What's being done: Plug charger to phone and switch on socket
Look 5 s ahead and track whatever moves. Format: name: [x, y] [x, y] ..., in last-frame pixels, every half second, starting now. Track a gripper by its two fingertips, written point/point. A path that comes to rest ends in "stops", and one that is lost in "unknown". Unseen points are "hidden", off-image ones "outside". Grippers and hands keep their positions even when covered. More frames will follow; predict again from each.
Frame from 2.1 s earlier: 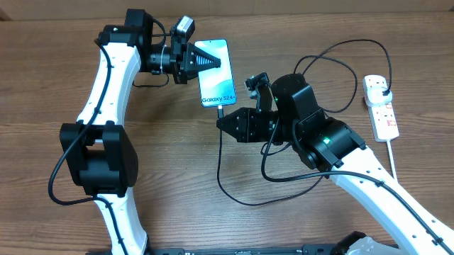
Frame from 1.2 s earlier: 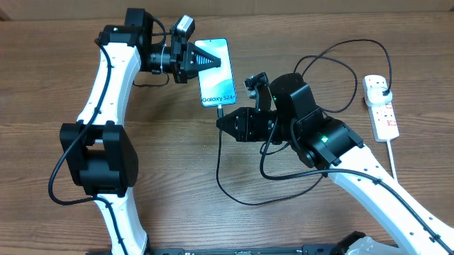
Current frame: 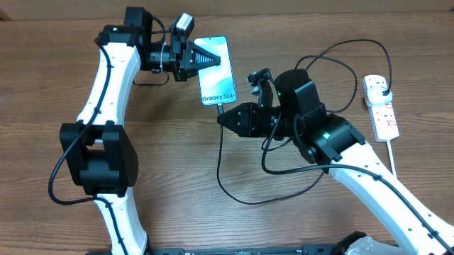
Galaxy smartphone with blue screen: [216, 70] [216, 70] [216, 71] [219, 73] [206, 91] [201, 104] [200, 114] [202, 117] stops
black charger cable: [308, 116] [308, 116] [308, 116] [308, 117] [304, 123] [303, 126] [302, 129] stops
robot's left gripper: [220, 60]/[220, 60] [219, 60]/[219, 60] [221, 61]/[221, 61] [225, 62]/[225, 62] [209, 87]/[209, 87] [204, 102]/[205, 102] [204, 110]/[205, 109] [199, 114]/[206, 110] [195, 116]/[203, 111] [184, 114]/[193, 110] [169, 64]/[181, 61]
robot's right gripper: [220, 119]/[220, 119] [220, 118]/[220, 118] [221, 118]/[221, 118] [223, 115]/[232, 117] [236, 112]/[251, 117] [242, 119]/[258, 125] [243, 122]/[260, 128] [244, 124]/[262, 130] [245, 126]/[263, 131] [250, 126]/[269, 131] [318, 109]/[318, 109]

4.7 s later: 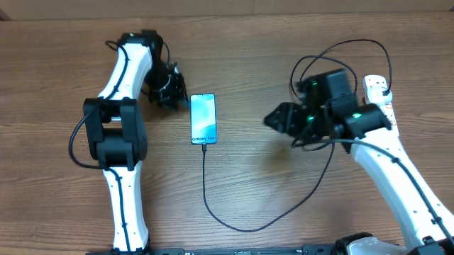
robot's left gripper: [178, 104]/[188, 101] [162, 53]/[178, 50] [152, 60]/[187, 53] stops
robot's right gripper: [270, 120]/[284, 126] [356, 98]/[356, 98] [403, 92]/[403, 92] [405, 99]/[405, 99] [401, 101]/[401, 101] [398, 99]/[398, 99] [394, 98]/[394, 98] [391, 100]/[391, 100] stops

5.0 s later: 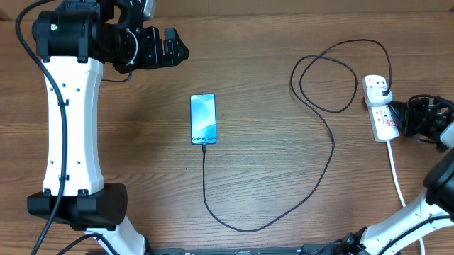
robot's right gripper: [390, 102]/[390, 102] [387, 103]/[387, 103] [400, 107]/[400, 107] [439, 80]/[439, 80] [362, 85]/[362, 85] [324, 112]/[360, 119] [330, 110]/[367, 117] [335, 101]/[376, 100] [324, 132]/[361, 127] [317, 144]/[351, 138] [317, 144]/[351, 139]

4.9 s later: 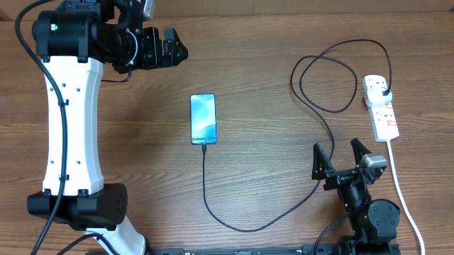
robot's left gripper: [151, 61]/[186, 54] [151, 61]/[186, 54] [151, 61]/[186, 54] [135, 55]/[174, 52] [115, 97]/[158, 96] [124, 121]/[165, 129] [129, 138]/[169, 149] [134, 144]/[172, 155] stops

